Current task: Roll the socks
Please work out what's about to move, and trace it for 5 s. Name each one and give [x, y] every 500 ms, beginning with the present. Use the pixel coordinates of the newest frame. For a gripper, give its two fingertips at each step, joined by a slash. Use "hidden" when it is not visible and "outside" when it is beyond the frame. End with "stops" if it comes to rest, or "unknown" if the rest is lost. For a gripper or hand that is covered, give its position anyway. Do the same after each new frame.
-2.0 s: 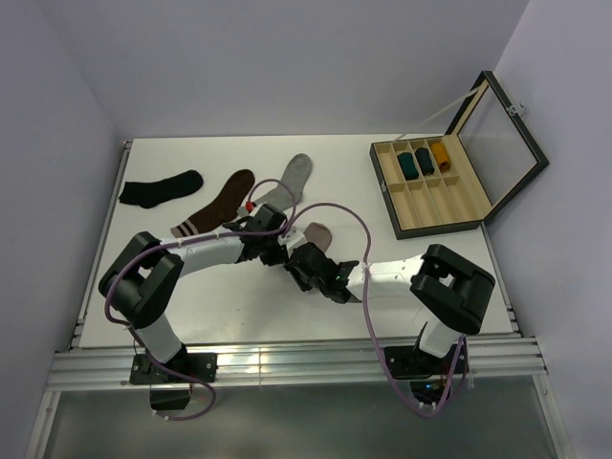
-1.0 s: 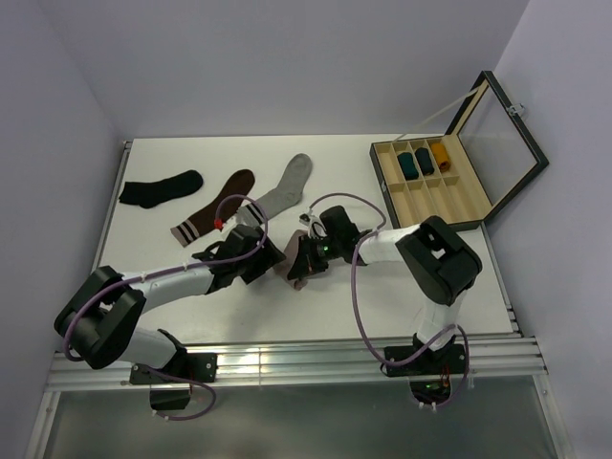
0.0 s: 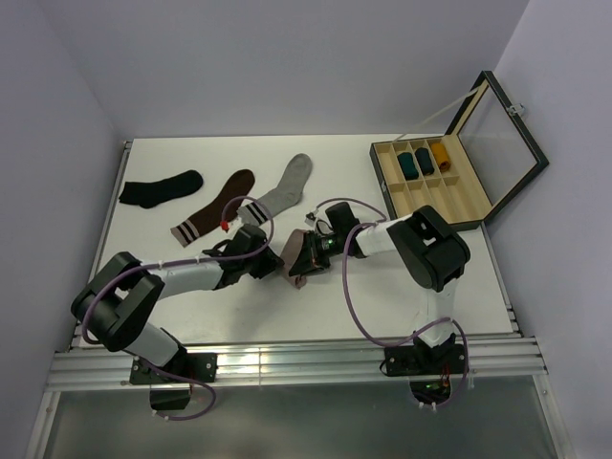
robot's right gripper: [291, 274]/[292, 274] [290, 258]/[301, 254] [287, 270]/[299, 259] [288, 276]/[300, 266] [287, 270]/[297, 261] [289, 277]/[298, 269] [287, 274]/[297, 266] [291, 269]/[291, 269] [291, 274]/[299, 268] stops

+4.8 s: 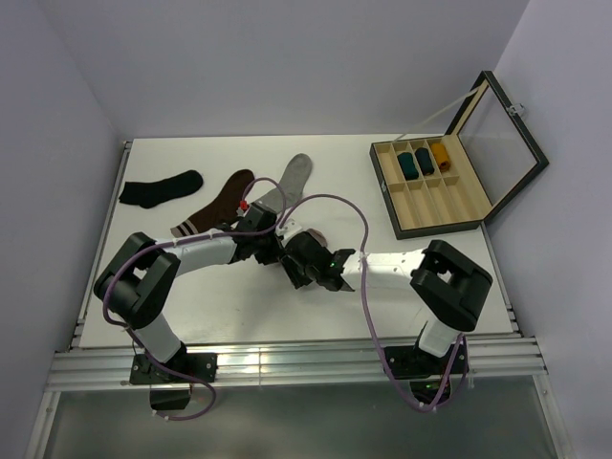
taupe sock: [301, 254] [298, 256] [293, 259] [291, 258] [290, 258] [290, 259] [290, 260] [292, 257] [293, 255] [292, 256] [288, 259]
robot's left gripper: [283, 259]/[287, 257] [283, 258]/[287, 256] [270, 261]/[286, 253] [265, 266]/[282, 255] [269, 264]/[280, 255] [274, 259]/[278, 256] [273, 258]/[278, 255] [274, 258]/[279, 256] [274, 259]/[279, 256] [274, 259]/[279, 256] [262, 264]/[279, 254]
robot's right gripper: [292, 275]/[303, 267] [295, 273]/[295, 273] [292, 274]/[292, 274] [289, 275]/[289, 275] [288, 275]/[288, 275] [287, 272]/[289, 272] [284, 269]/[296, 260] [276, 268]/[286, 258] [278, 277]/[287, 267] [275, 277]/[285, 268] [281, 269]/[281, 268]

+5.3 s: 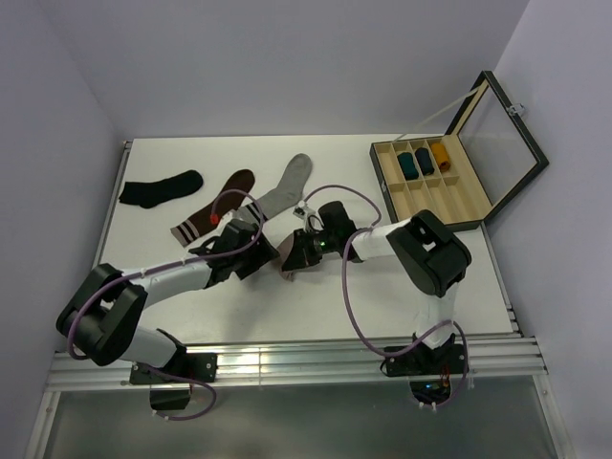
robot's left gripper: [258, 266]/[278, 253] [268, 262]/[282, 251] [274, 257]/[277, 254] [274, 256]/[277, 254] [274, 256]/[278, 254] [268, 259]/[276, 254] [258, 267]/[275, 254] [264, 263]/[276, 254] [270, 258]/[273, 256] stops
robot's right gripper: [284, 269]/[285, 268] [282, 268]/[283, 268] [285, 265]/[290, 265] [277, 264]/[289, 255] [277, 272]/[288, 261] [281, 268]/[281, 268] [282, 268]/[282, 268] [281, 268]/[282, 268] [281, 267]/[284, 267] [278, 260]/[288, 252] [279, 268]/[289, 260]

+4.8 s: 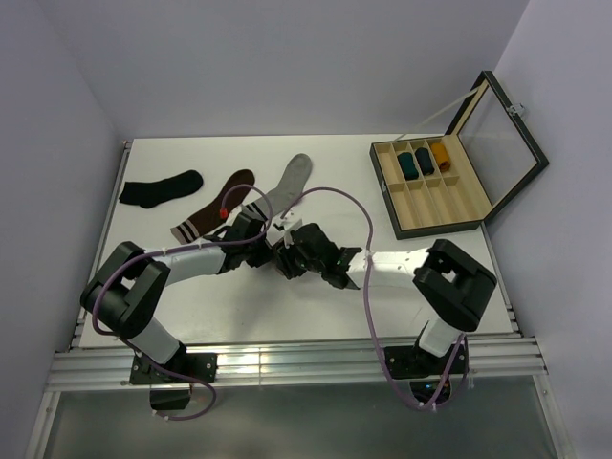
robot's left gripper: [273, 256]/[277, 254] [273, 256]/[277, 254] [272, 255]/[275, 253] [262, 264]/[278, 252] [259, 266]/[272, 254] [264, 261]/[271, 255] [269, 257]/[275, 252] [270, 257]/[276, 253] [270, 257]/[276, 253] [267, 255]/[273, 251] [261, 262]/[281, 249]
robot's right gripper: [277, 265]/[287, 257] [277, 272]/[288, 262] [280, 266]/[280, 266] [280, 267]/[280, 267] [279, 271]/[280, 271] [279, 271]/[280, 271] [285, 265]/[294, 261] [274, 267]/[284, 259] [275, 273]/[285, 264] [279, 265]/[279, 265] [285, 262]/[286, 262]

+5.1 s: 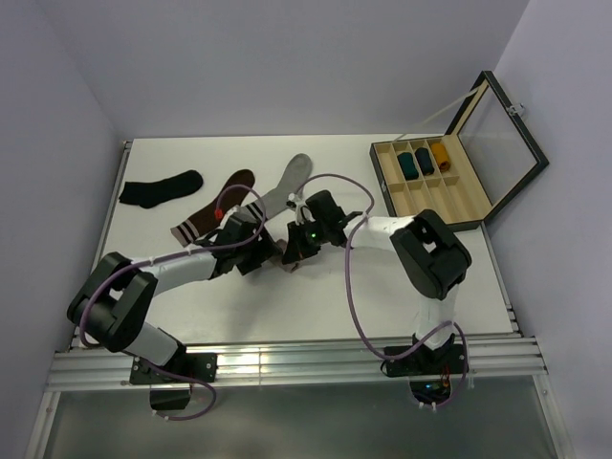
robot's left gripper: [260, 263]/[280, 250] [263, 262]/[279, 250] [274, 255]/[278, 252] [275, 254]/[279, 251] [275, 254]/[279, 251] [273, 255]/[280, 251] [264, 262]/[280, 251] [255, 266]/[275, 251] [262, 261]/[279, 247] [267, 260]/[280, 249] [272, 256]/[283, 247]

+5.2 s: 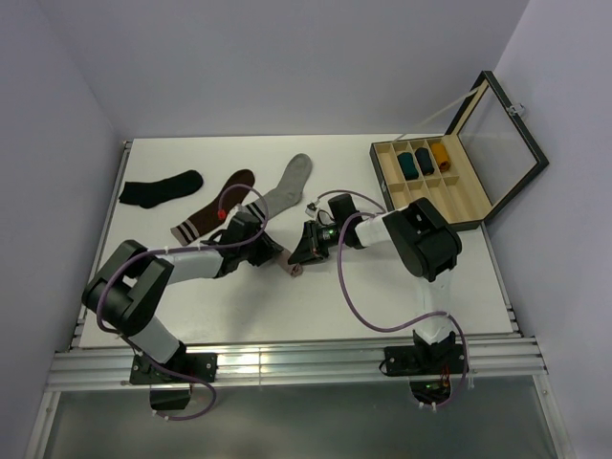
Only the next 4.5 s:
robot's left gripper: [275, 253]/[281, 248] [276, 253]/[282, 249] [274, 254]/[281, 250] [274, 254]/[281, 251] [272, 254]/[279, 250] [270, 253]/[277, 250] [263, 259]/[279, 249] [267, 258]/[279, 248] [271, 255]/[278, 249] [271, 255]/[279, 249]
robot's right gripper: [290, 263]/[291, 264] [290, 262]/[300, 259] [284, 266]/[300, 253] [277, 273]/[292, 257] [276, 270]/[289, 256] [281, 267]/[285, 262] [282, 268]/[286, 263] [281, 267]/[285, 262] [280, 267]/[286, 262] [281, 266]/[295, 253]

